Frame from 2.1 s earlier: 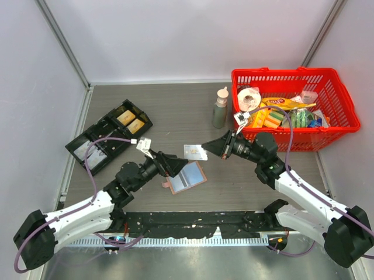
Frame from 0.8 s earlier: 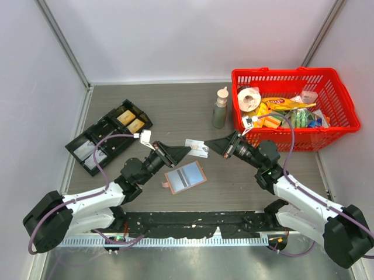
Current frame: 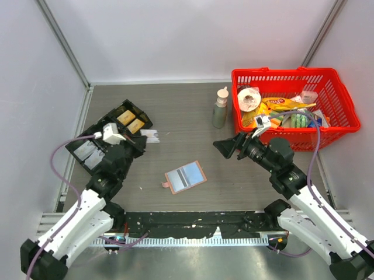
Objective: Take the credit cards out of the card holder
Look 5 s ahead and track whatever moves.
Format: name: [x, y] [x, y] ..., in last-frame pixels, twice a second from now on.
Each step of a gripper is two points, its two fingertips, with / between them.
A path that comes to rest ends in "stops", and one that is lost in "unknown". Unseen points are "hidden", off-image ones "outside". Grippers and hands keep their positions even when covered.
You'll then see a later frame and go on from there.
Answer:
white credit card: [149, 136] [89, 149] hidden hidden hidden [85, 150] stops
robot's left gripper: [145, 136]/[145, 136] [88, 151]/[88, 151] [89, 149]/[89, 149] [83, 155]/[90, 144] [89, 152]/[101, 137] [141, 169]/[154, 161] [155, 184]/[166, 178] [162, 185]/[168, 182] [166, 187]/[166, 187] stops
robot's right gripper: [214, 142]/[226, 139] [223, 149]/[238, 143] [224, 151]/[239, 144] [224, 152]/[239, 145] [213, 158]/[226, 151] [191, 184]/[203, 174] [177, 185]/[188, 176] [175, 187]/[185, 178] [174, 186]/[185, 177] [180, 180]/[189, 173] [180, 178]/[190, 169]

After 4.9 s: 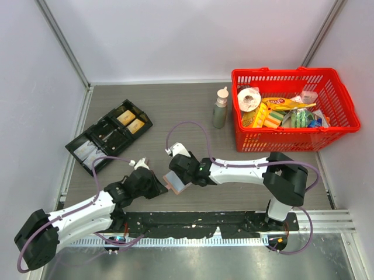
white credit card: [178, 180] hidden hidden [177, 180] hidden hidden hidden hidden hidden [187, 174] [187, 174]
robot's left gripper: [166, 190]/[166, 190] [166, 190]/[166, 190] [166, 190]/[167, 190] [167, 192]/[167, 192] [167, 192]/[167, 192] [167, 192]/[167, 192] [167, 191]/[167, 191] [166, 192]/[167, 192] [166, 193]/[166, 193] [162, 189]/[162, 189] [154, 173]/[166, 170]
robot's right gripper: [184, 176]/[193, 169] [172, 184]/[183, 174] [175, 182]/[184, 173] [180, 175]/[187, 169] [174, 181]/[183, 170] [171, 185]/[181, 174] [174, 180]/[182, 172] [177, 174]/[187, 165] [181, 177]/[191, 168] [186, 169]/[195, 162] [190, 167]/[192, 167]

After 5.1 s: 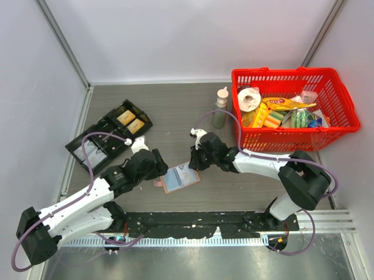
robot's left gripper: [155, 170]/[167, 166] [171, 170]/[181, 166] [175, 173]/[181, 169] [179, 171]/[187, 166] [180, 171]/[184, 168] [181, 171]/[183, 170] [181, 174]/[181, 174] [178, 176]/[178, 176] [176, 178]/[176, 178] [178, 177]/[178, 177] [178, 180]/[181, 178]
robot's right gripper: [189, 167]/[190, 166] [190, 171]/[191, 171] [190, 172]/[190, 172] [190, 172]/[190, 172] [190, 173]/[190, 173] [190, 172]/[190, 172] [190, 173]/[190, 173] [190, 172]/[190, 172] [189, 173]/[191, 172] [187, 175]/[188, 174] [187, 174]/[188, 174]

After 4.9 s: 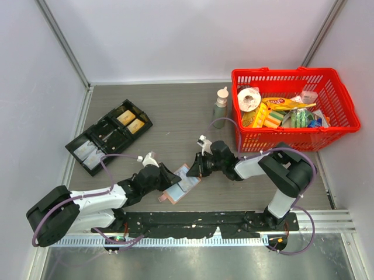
white credit card: [185, 180] [185, 180] [180, 178] [186, 179] [187, 178] [186, 178] [183, 178] [179, 177] [177, 177] [180, 174] [186, 169]
pink card holder with clear sleeves: [180, 184] [182, 185] [175, 181] [183, 181] [186, 180] stops
robot's left gripper: [178, 180]/[180, 178] [180, 181]/[180, 181] [172, 177]/[172, 177] [184, 175]/[184, 175] [182, 176]/[182, 176] [178, 177]/[178, 176] [179, 177]/[181, 176] [170, 171]/[170, 171] [169, 171]/[169, 171] [183, 174]/[183, 174] [183, 169]/[187, 174]
robot's right gripper: [187, 174]/[188, 174] [188, 174]/[188, 174] [189, 173]/[190, 173] [191, 170]/[192, 169] [192, 170]/[192, 170] [191, 170]/[191, 170] [191, 170]/[191, 170] [191, 170]/[191, 170] [192, 172]/[198, 170] [191, 176]/[194, 166] [190, 176]/[190, 176]

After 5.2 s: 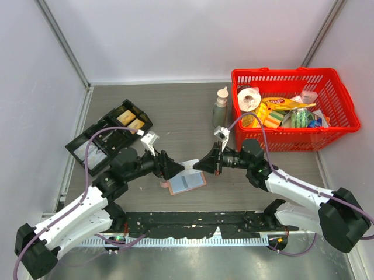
white credit card: [190, 167] [189, 161] [162, 146] [107, 147] hidden hidden hidden [85, 150] stops
robot's left gripper: [175, 161]/[184, 167] [181, 158]/[184, 160] [168, 148]/[168, 148] [94, 150]/[94, 150] [93, 154]/[93, 154] [93, 156]/[97, 151] [82, 150]/[97, 138] [135, 155]/[148, 149] [173, 173]/[180, 171] [172, 178]/[175, 177] [172, 182]/[173, 182]
robot's right gripper: [193, 167]/[193, 167] [194, 161]/[194, 161] [197, 162]/[200, 155] [202, 164]/[210, 155] [204, 165]/[211, 155] [204, 166]/[211, 156] [204, 165]/[213, 157] [196, 170]/[205, 164] [195, 175]/[202, 172] [194, 177]/[199, 175] [192, 178]/[196, 177]

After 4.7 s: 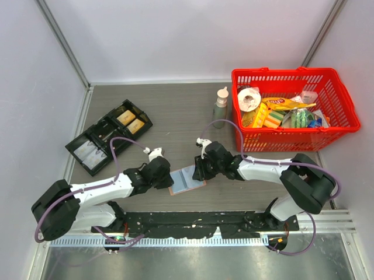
robot's left gripper: [171, 181]/[173, 181] [173, 182]/[174, 182] [174, 183]/[174, 182] [173, 184]/[174, 184] [175, 184]/[175, 184] [175, 184]/[175, 184] [173, 185]/[173, 185] [169, 181]/[171, 180] [173, 183]/[176, 182] [174, 183]/[175, 183] [178, 178]/[184, 177]
robot's right gripper: [193, 178]/[197, 176] [190, 178]/[193, 177] [191, 175]/[197, 173] [194, 176]/[200, 174] [192, 177]/[197, 175] [185, 174]/[189, 172] [179, 181]/[184, 178] [184, 178]/[189, 176] [190, 179]/[195, 177] [189, 178]/[193, 177] [193, 172]/[198, 171]

